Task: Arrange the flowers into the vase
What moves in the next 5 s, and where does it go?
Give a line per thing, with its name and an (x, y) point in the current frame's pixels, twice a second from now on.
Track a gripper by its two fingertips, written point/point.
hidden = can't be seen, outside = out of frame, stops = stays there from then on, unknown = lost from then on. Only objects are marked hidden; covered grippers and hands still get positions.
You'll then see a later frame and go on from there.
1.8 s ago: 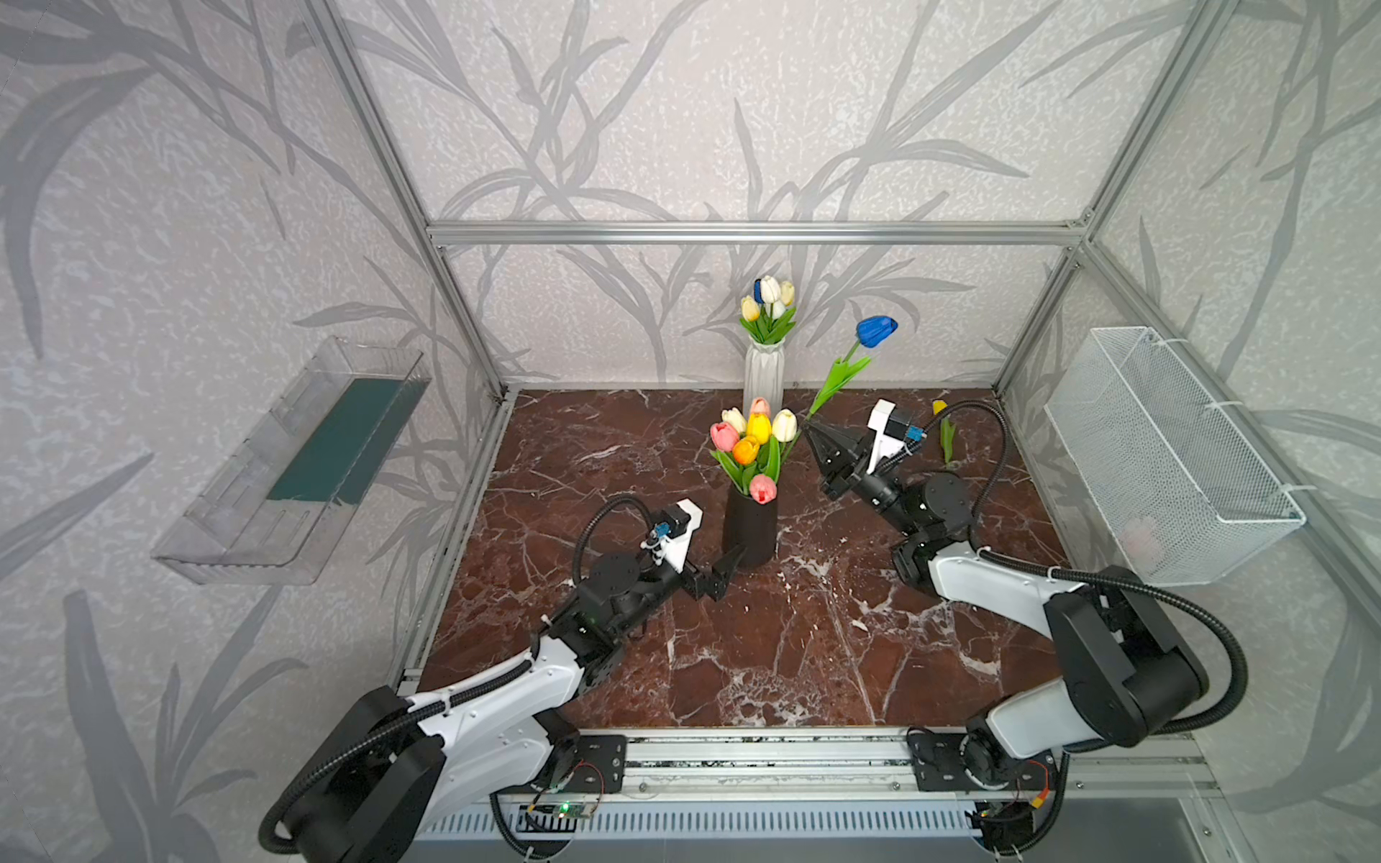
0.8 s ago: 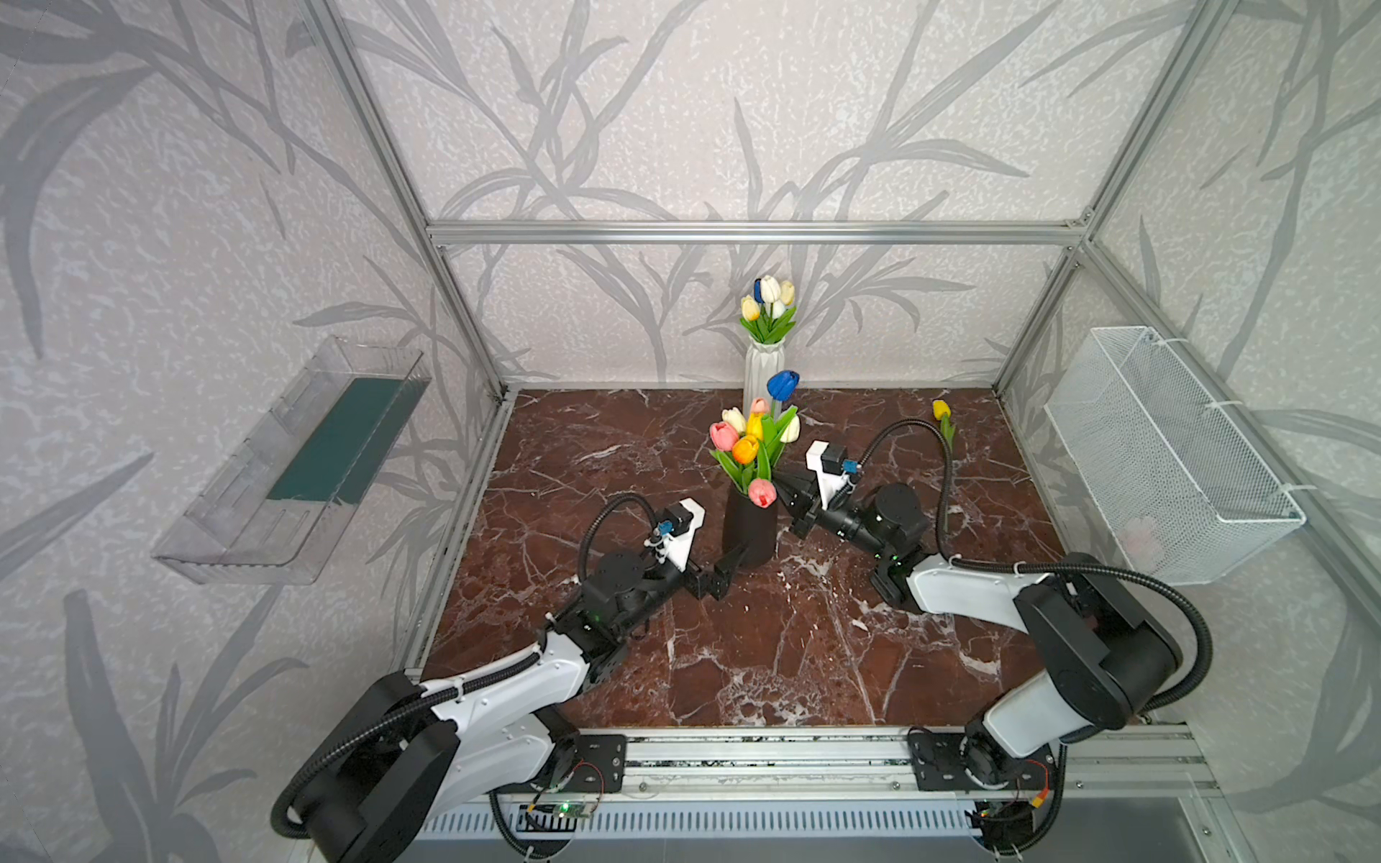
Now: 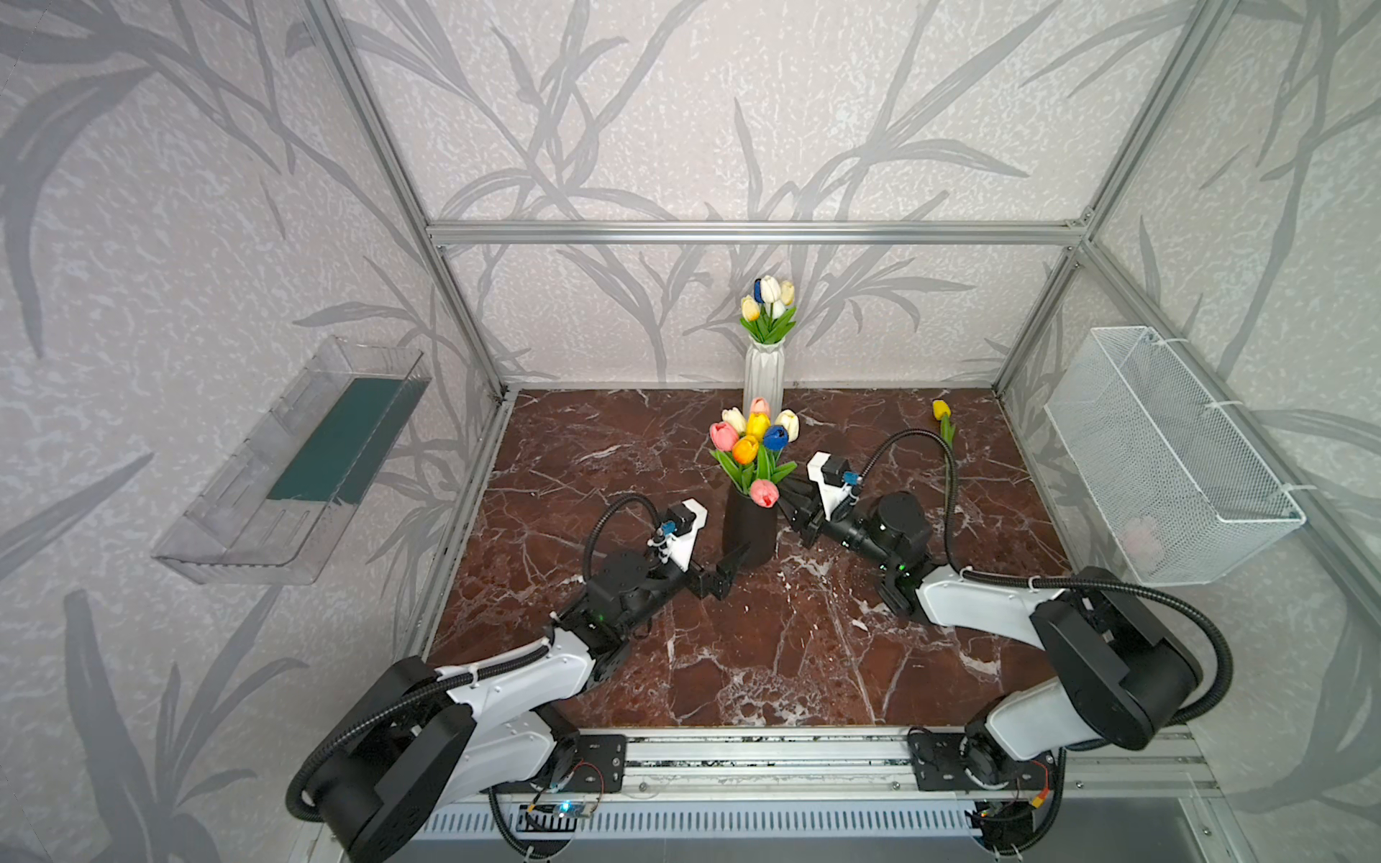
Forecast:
yellow tulip: (945, 447) (945, 447) (945, 447) (945, 447) (947, 448) (947, 449) (903, 406) (861, 412) (836, 411) (815, 408) (794, 404)
robot's left gripper: (704, 507)/(749, 544) (712, 502)/(755, 543) (716, 531)/(753, 577) (712, 534)/(748, 583) (714, 536)/(750, 585) (713, 534)/(749, 584) (696, 508)/(741, 550) stops
robot's right gripper: (766, 488)/(777, 476) (820, 473)/(843, 455) (933, 438)/(963, 445) (942, 465)/(962, 469) (949, 476)/(952, 477) (946, 485)/(948, 485) (898, 451)/(900, 451) (842, 460)/(843, 458) (798, 438)/(799, 437) (786, 424)/(787, 423) (782, 439)/(783, 438)

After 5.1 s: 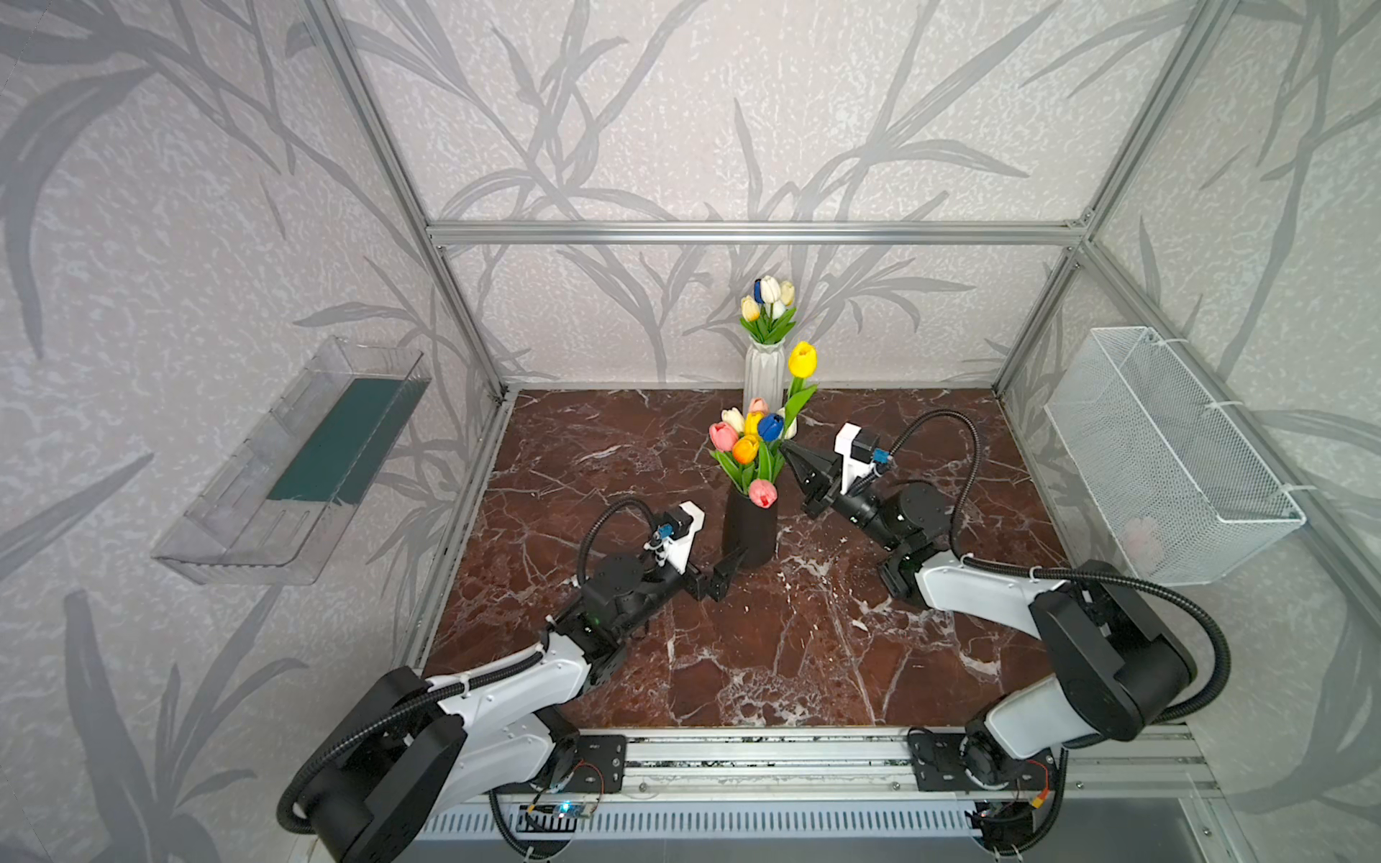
blue tulip: (764, 460) (763, 462) (766, 462) (766, 463) (763, 460) (761, 457) (801, 431) (863, 358) (846, 332) stops
yellow tulip: (790, 403) (777, 438) (777, 467) (775, 480) (769, 477) (762, 474) (801, 449) (855, 371) (839, 345) stops
black vase with tulips: (749, 520) (749, 520) (749, 520) (748, 519) (747, 517) (745, 514) (783, 490) (842, 419) (824, 391) stops
robot's left gripper: (702, 507)/(747, 545) (704, 507)/(748, 545) (704, 505)/(749, 542) (701, 502)/(746, 540) (696, 502)/(742, 538) (695, 502)/(741, 538) (691, 500)/(737, 535) (688, 498)/(735, 532) (691, 502)/(736, 536) (691, 492)/(738, 526) (638, 474)/(696, 492)
robot's right gripper: (781, 445)/(782, 444) (773, 473)/(774, 472) (770, 486)/(779, 475) (771, 516)/(793, 488) (750, 516)/(776, 482) (735, 506)/(758, 475) (774, 476)/(803, 451) (829, 397)/(863, 385) (817, 370)/(849, 358) (816, 361)/(855, 343) (830, 407)/(877, 391)

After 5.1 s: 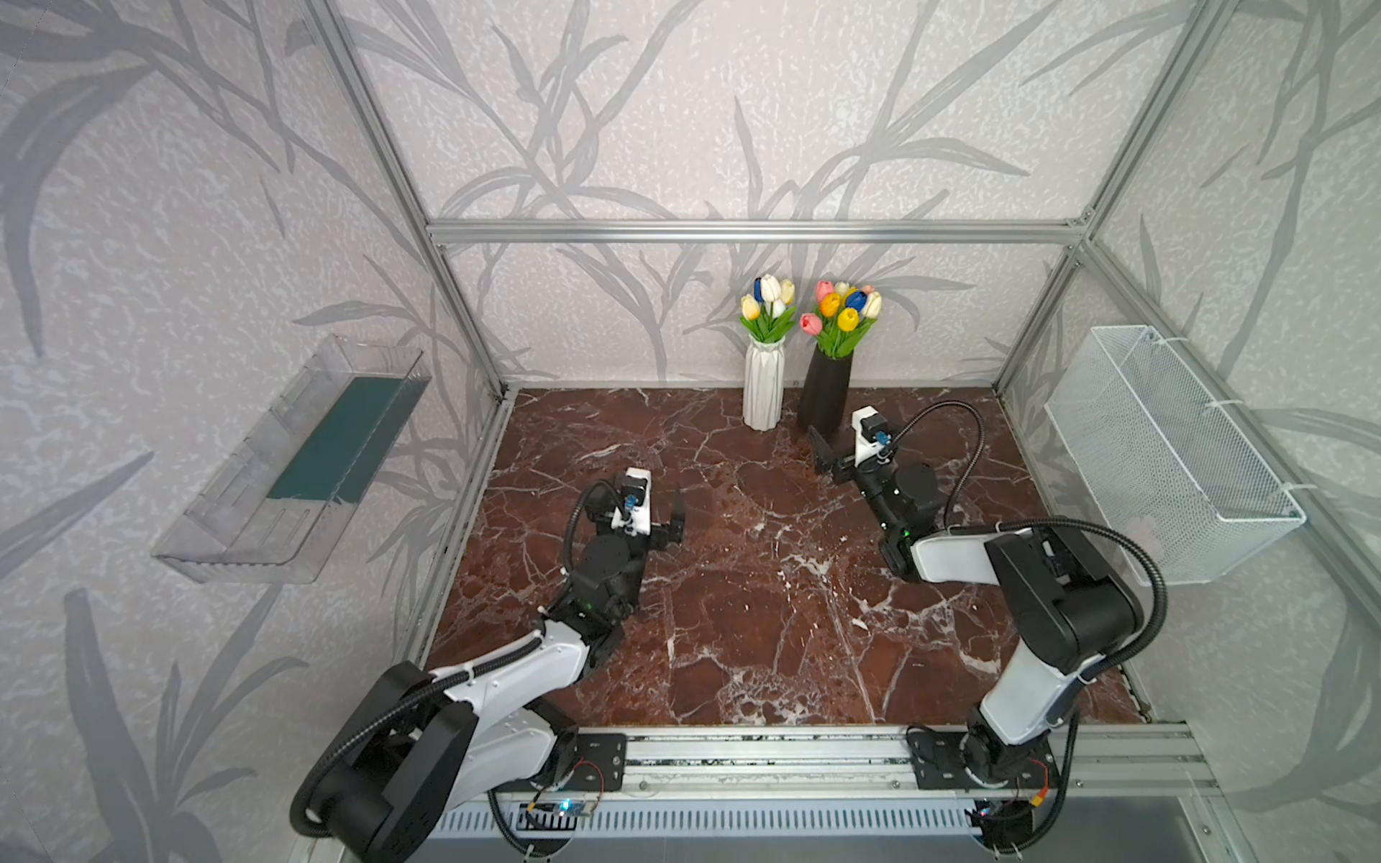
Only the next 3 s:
robot's left gripper: (615, 475)/(674, 485) (546, 488)/(603, 481) (545, 484)/(601, 480) (533, 530)/(589, 521) (536, 498)/(589, 490) (549, 526)/(602, 522) (541, 500)/(594, 493)
robot's right gripper: (815, 427)/(865, 408) (847, 479)/(906, 471) (888, 491)/(945, 485) (886, 521)/(939, 513) (884, 498)/(936, 492) stops

